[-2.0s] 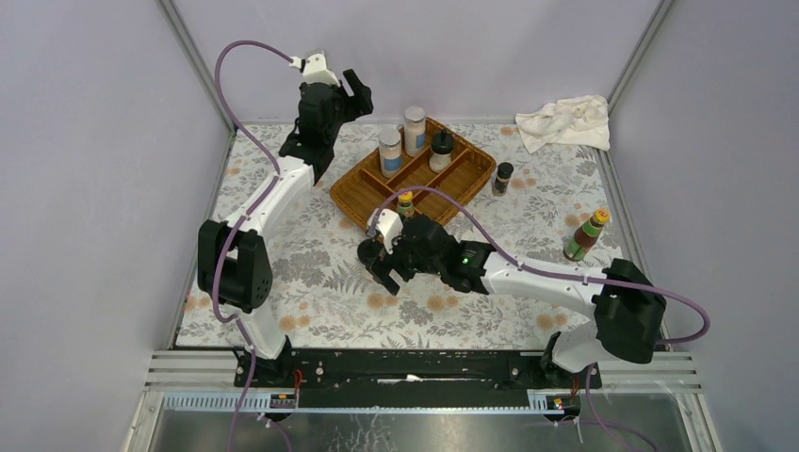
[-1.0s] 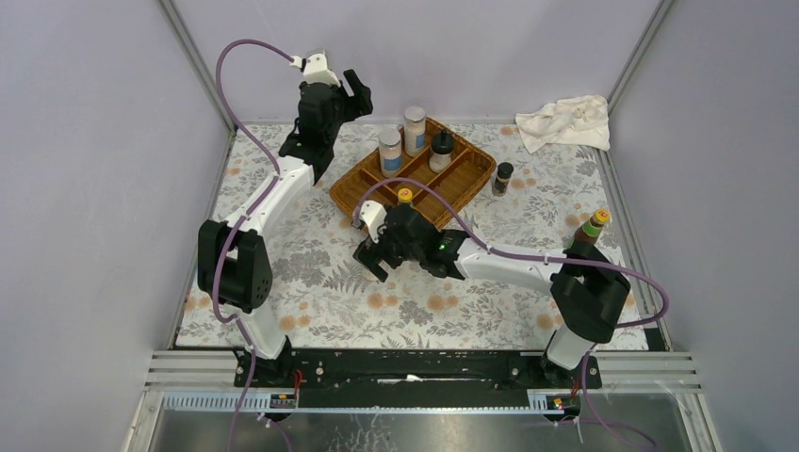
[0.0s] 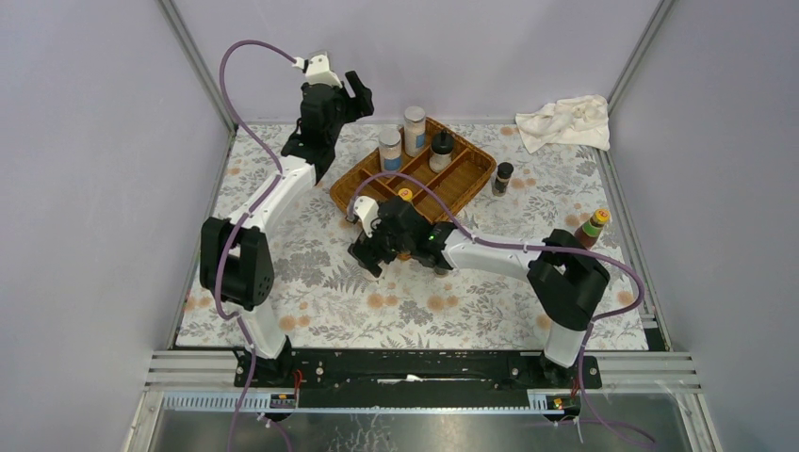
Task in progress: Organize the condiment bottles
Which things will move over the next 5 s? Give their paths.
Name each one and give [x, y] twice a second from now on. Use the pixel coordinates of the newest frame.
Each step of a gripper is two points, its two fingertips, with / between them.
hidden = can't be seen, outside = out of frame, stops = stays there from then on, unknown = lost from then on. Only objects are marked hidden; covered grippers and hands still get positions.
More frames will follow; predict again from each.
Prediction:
white shaker bottle with black cap: [371, 260] [371, 260] [371, 260] [372, 259] [377, 255] [390, 241] [404, 218] [414, 193] [423, 169] [425, 155] [418, 159]
robot's right gripper: [360, 265]/[377, 236] [361, 265]/[375, 240] [362, 262]/[374, 242] [364, 264]/[376, 244] [366, 262]/[379, 240] [377, 246]/[392, 221] [404, 219]/[425, 195] [426, 185]/[451, 168] [423, 163]/[446, 149] [412, 151]/[434, 138] [407, 155]/[427, 144]

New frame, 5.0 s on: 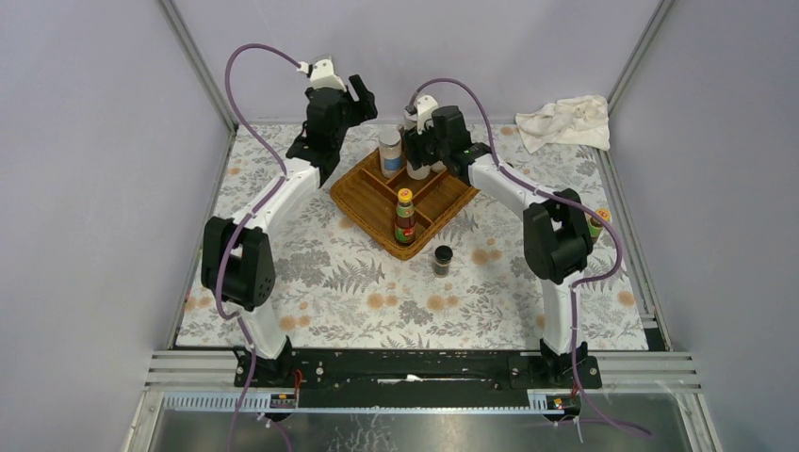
robot's left gripper: [344, 102]/[372, 94] [343, 105]/[372, 97] [343, 106]/[371, 98] [342, 106]/[370, 98] [344, 107]/[372, 98] [344, 107]/[372, 98] [350, 108]/[378, 100] [370, 101]/[399, 95] [388, 104]/[418, 100] [406, 110]/[436, 107] [407, 106]/[438, 104]
robot's right gripper: [407, 155]/[426, 143] [408, 165]/[427, 154] [406, 165]/[425, 154] [405, 165]/[426, 153] [402, 164]/[426, 150] [402, 157]/[427, 142] [407, 129]/[436, 112] [455, 122]/[494, 113] [530, 153]/[575, 164] [591, 199]/[628, 231] [585, 226]/[618, 257]

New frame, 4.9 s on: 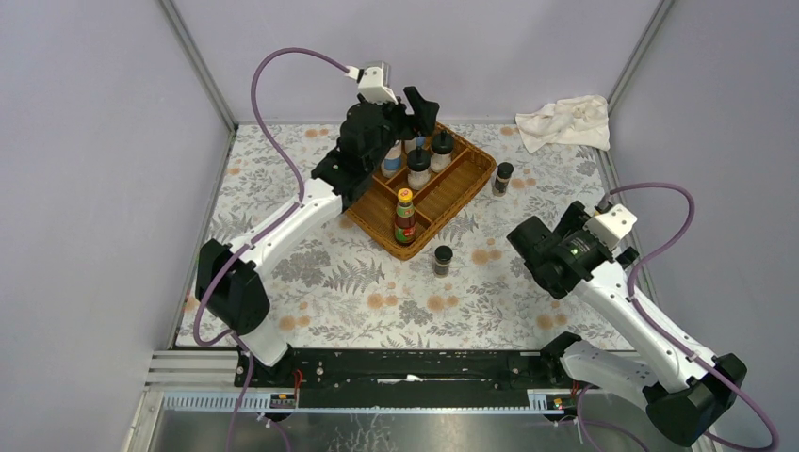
robot's right gripper: [586, 225]/[619, 256] [578, 220]/[610, 249] [581, 213]/[611, 240] [583, 209]/[612, 236] [586, 207]/[612, 233] [583, 208]/[609, 231] [585, 207]/[606, 226] [590, 209]/[602, 219] [591, 210]/[602, 220] [588, 211]/[601, 221] [581, 205]/[594, 215]

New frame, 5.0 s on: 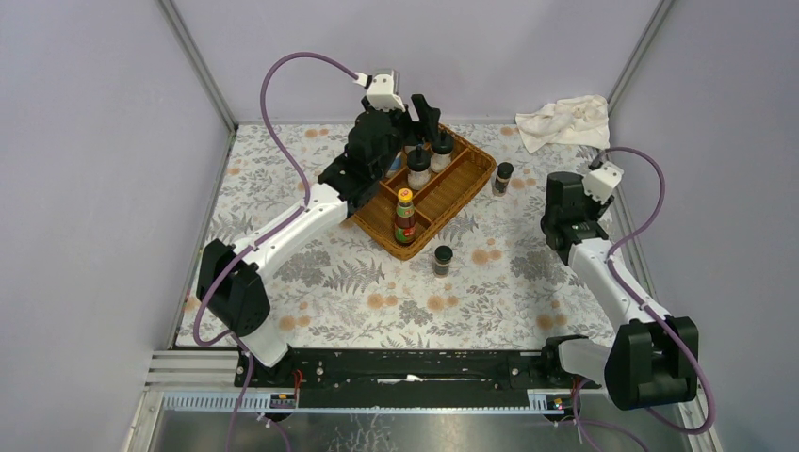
sauce bottle with yellow cap and green label: hidden hidden hidden hidden hidden [407, 167] [399, 168] [386, 169] [379, 175] [373, 179] [368, 181]
robot's left gripper: [407, 111]/[439, 110] [388, 100]/[422, 98] [341, 83]/[369, 74] [325, 80]/[353, 70] [319, 79]/[347, 68] [319, 79]/[347, 68] [311, 78]/[339, 66] [296, 82]/[322, 68] [291, 87]/[315, 72] stops
robot's right gripper: [580, 204]/[593, 214] [558, 186]/[572, 194] [522, 157]/[538, 162] [477, 128]/[493, 130] [435, 124]/[451, 124] [407, 132]/[423, 130] [382, 147]/[397, 143] [368, 148]/[383, 143] [360, 156]/[374, 150] [352, 159]/[366, 153] [348, 164]/[361, 158]

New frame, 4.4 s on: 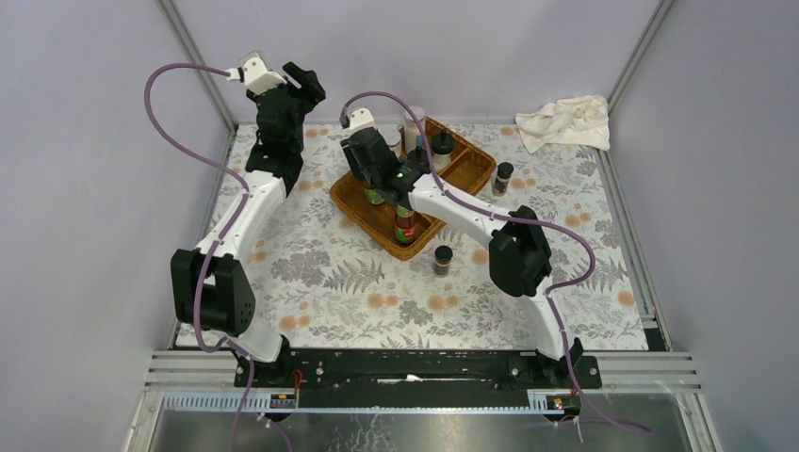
robot's left gripper: [287, 86]/[311, 70] [288, 89]/[311, 74] [288, 88]/[311, 73] [288, 88]/[311, 74] [289, 88]/[311, 74] [289, 90]/[312, 75] [290, 90]/[312, 75] [291, 90]/[314, 75] [299, 89]/[322, 74] [318, 78]/[346, 66] [362, 78]/[396, 72]
robot's right gripper: [355, 160]/[369, 154] [348, 163]/[361, 157] [346, 166]/[359, 160] [345, 167]/[358, 160] [350, 168]/[363, 162] [349, 167]/[364, 161] [341, 169]/[365, 158] [336, 168]/[363, 155] [334, 157]/[362, 143] [343, 142]/[374, 127] [385, 142]/[421, 130]

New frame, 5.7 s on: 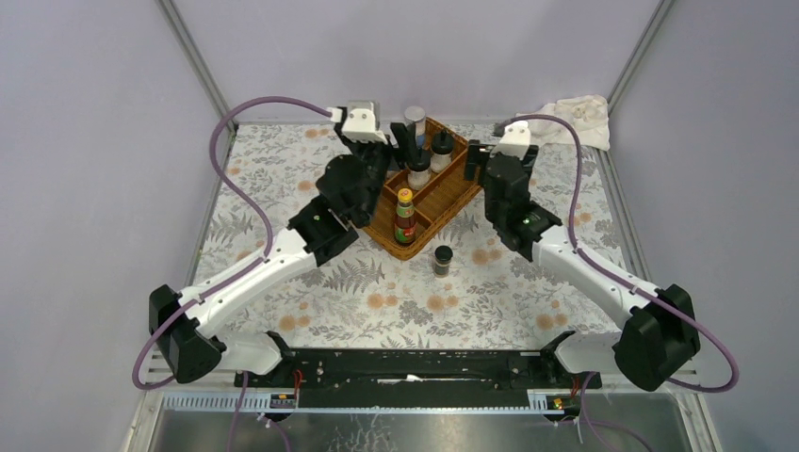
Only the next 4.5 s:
robot's left gripper: [381, 125]/[416, 125] [417, 181]/[451, 190] [421, 224]/[457, 240] [424, 249]/[458, 266] [423, 261]/[456, 278] [422, 266]/[454, 284] [430, 260]/[462, 277] [432, 258]/[462, 273] stops
robot's right gripper: [476, 154]/[512, 158] [511, 158]/[545, 170] [514, 161]/[546, 174] [511, 163]/[543, 175] stops

